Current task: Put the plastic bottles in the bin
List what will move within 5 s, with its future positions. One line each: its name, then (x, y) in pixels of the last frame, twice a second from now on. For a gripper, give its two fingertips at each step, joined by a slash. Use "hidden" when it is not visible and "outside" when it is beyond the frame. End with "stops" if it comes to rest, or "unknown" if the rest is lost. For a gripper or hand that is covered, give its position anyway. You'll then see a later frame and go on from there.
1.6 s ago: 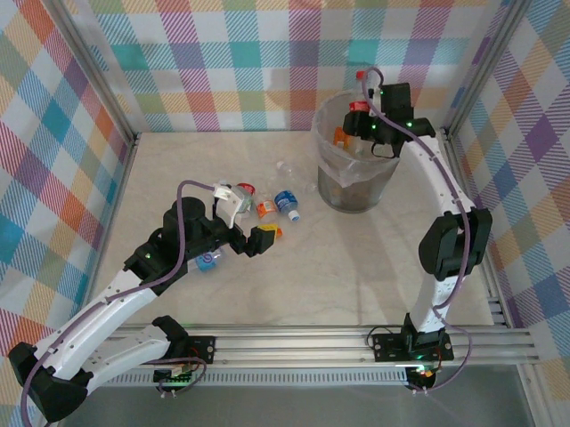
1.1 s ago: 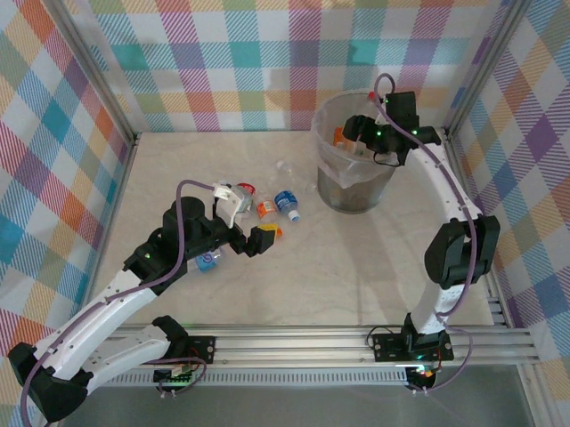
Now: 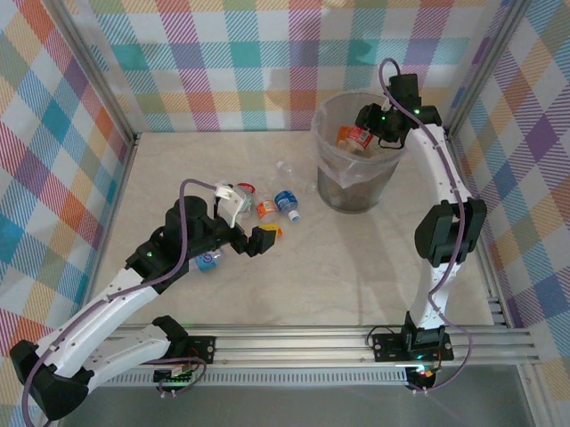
robot's left gripper: (252, 203)/(276, 225) (252, 200)/(278, 221) (250, 205)/(275, 229) (236, 215)/(261, 241) (238, 224)/(262, 250) (235, 224)/(260, 249) (234, 224)/(259, 249) (229, 225)/(255, 248) (228, 220)/(256, 242) (231, 221)/(257, 243) (233, 222)/(259, 244)
robot's right gripper: (361, 121)/(375, 128) (359, 127)/(376, 131) (324, 201)/(339, 197) (291, 224)/(308, 217) (283, 222)/(299, 214) (286, 213)/(301, 205) (288, 217)/(300, 210) (291, 216)/(300, 211) (290, 208)/(301, 202) (295, 218)/(310, 208) (293, 214)/(305, 205)

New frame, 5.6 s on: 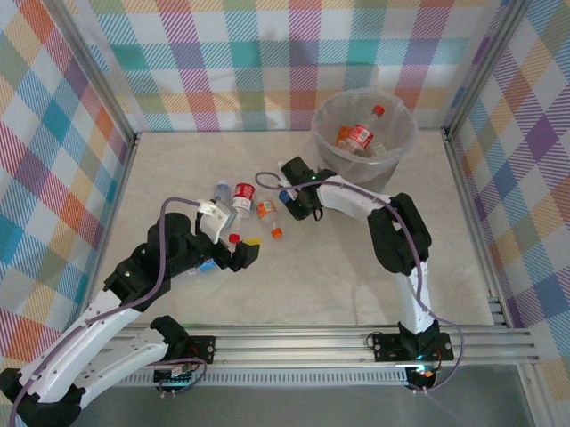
blue-label bottle with white cap: (284, 193) (276, 164) (319, 115) (371, 120) (358, 136) hidden hidden hidden hidden hidden hidden
robot's left gripper: (233, 216)/(259, 239) (239, 191)/(267, 215) (250, 178)/(276, 204) (255, 184)/(280, 210) (256, 185)/(280, 211) (254, 185)/(279, 211) (246, 192)/(271, 221) (230, 216)/(256, 242) stops
robot's right gripper: (297, 211)/(304, 206) (286, 185)/(294, 179) (325, 142)/(335, 140) (367, 148)/(381, 150) (367, 149)/(389, 153) (350, 146)/(371, 146) (312, 182)/(330, 174) (286, 200)/(303, 188) (277, 191)/(293, 177) (281, 180)/(298, 166) (288, 182)/(305, 171)

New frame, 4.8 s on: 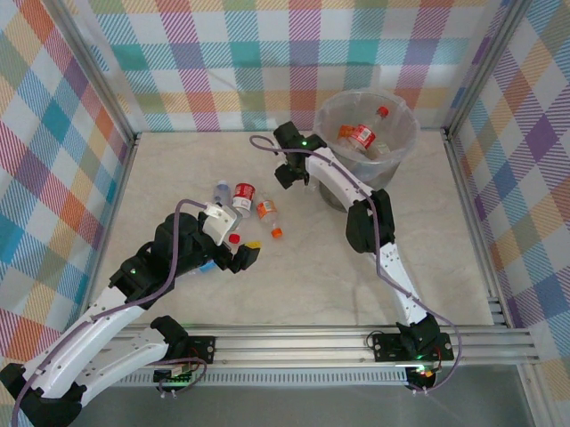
clear unlabelled bottle: (296, 177) (295, 178) (295, 179) (292, 168) (287, 150) (282, 131) (322, 121) (373, 126) (383, 139) (379, 139) (378, 136)
robot's right gripper: (287, 180)/(305, 167) (287, 185)/(304, 175) (288, 188)/(304, 178) (289, 188)/(303, 181) (277, 175)/(290, 168) (264, 154)/(279, 147) (300, 133)/(318, 129) (365, 129)/(383, 133) (373, 132)/(391, 138) (367, 134)/(389, 143) (366, 129)/(391, 137)

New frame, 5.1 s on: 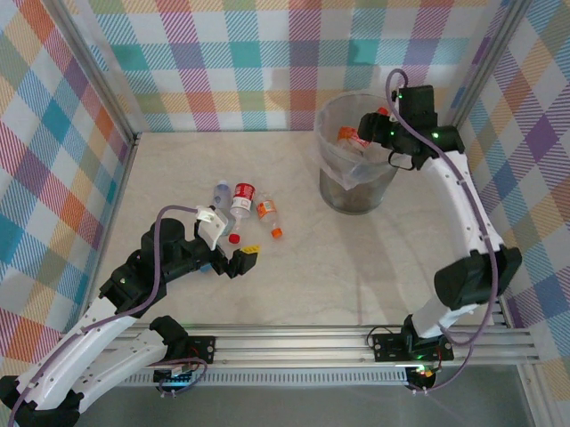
orange-label bottle with orange cap: (267, 213) (267, 213) (267, 213) (267, 213) (267, 213) (267, 213) (268, 211) (270, 202) (276, 170) (306, 131) (342, 110)
robot's left gripper: (234, 218)/(258, 245) (225, 218)/(252, 244) (216, 236)/(242, 261) (210, 239)/(238, 261) (211, 240)/(239, 261) (210, 239)/(239, 259) (209, 238)/(238, 259) (210, 239)/(238, 260) (217, 235)/(244, 257) (233, 221)/(258, 244) (239, 220)/(263, 243)
robot's right gripper: (366, 127)/(391, 134) (345, 150)/(369, 147) (302, 206)/(323, 200) (280, 214)/(301, 210) (261, 209)/(281, 207) (256, 212)/(275, 210) (257, 215)/(273, 213) (257, 201)/(272, 198) (260, 168)/(275, 168) (297, 126)/(312, 130) (329, 101)/(344, 104)

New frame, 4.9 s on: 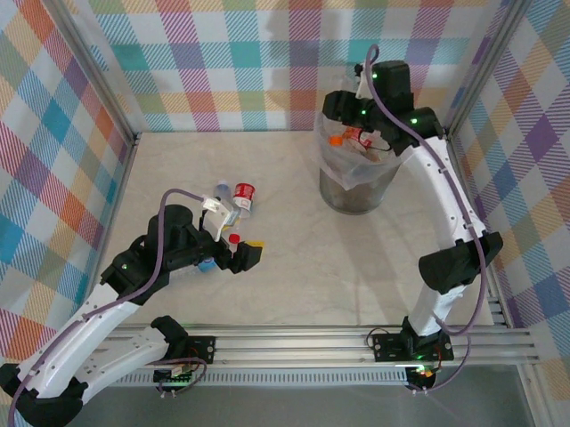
clear unlabelled bottle: (378, 135) (378, 135) hidden hidden hidden hidden hidden hidden hidden hidden (395, 135)
orange-label bottle with orange cap: (342, 109) (341, 116) (340, 121) (340, 123) (342, 124) (344, 129) (343, 133) stops
robot's left gripper: (239, 219)/(263, 243) (239, 220)/(263, 243) (239, 220)/(264, 243) (240, 221)/(264, 243) (240, 221)/(264, 243) (240, 221)/(264, 243) (240, 221)/(264, 243) (238, 220)/(264, 240) (221, 217)/(253, 229) (229, 210)/(260, 216) (229, 209)/(254, 211)
robot's right gripper: (326, 105)/(340, 108) (328, 118)/(343, 115) (333, 127)/(349, 121) (331, 133)/(353, 125) (335, 123)/(356, 122) (338, 127)/(357, 129) (335, 132)/(343, 134) (334, 134)/(344, 136) (338, 129)/(355, 130) (339, 194)/(354, 189) (332, 215)/(346, 209)

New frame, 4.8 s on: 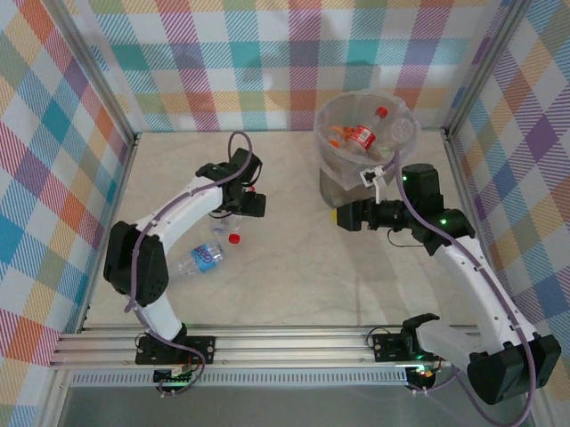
red-capped water bottle with red and white label: (240, 208) (242, 207) (247, 205) (258, 200) (285, 188) (305, 202) (313, 190) (344, 139) (358, 104) (370, 89) (369, 97)
robot's left gripper: (227, 207)/(255, 210) (232, 209)/(255, 211) (230, 212)/(251, 214) (247, 209)/(262, 208) (277, 196)/(288, 196) (297, 211)/(305, 213) (288, 207)/(303, 215) (269, 193)/(287, 211) (271, 196)/(290, 213) stops
robot's right gripper: (332, 213)/(346, 209) (333, 216)/(347, 209) (333, 216)/(347, 209) (331, 205)/(347, 206) (319, 186)/(334, 194) (299, 178)/(313, 184) (306, 172)/(316, 176) (343, 113)/(358, 116) (352, 82)/(371, 84) (374, 63)/(392, 67) (364, 73)/(380, 76)

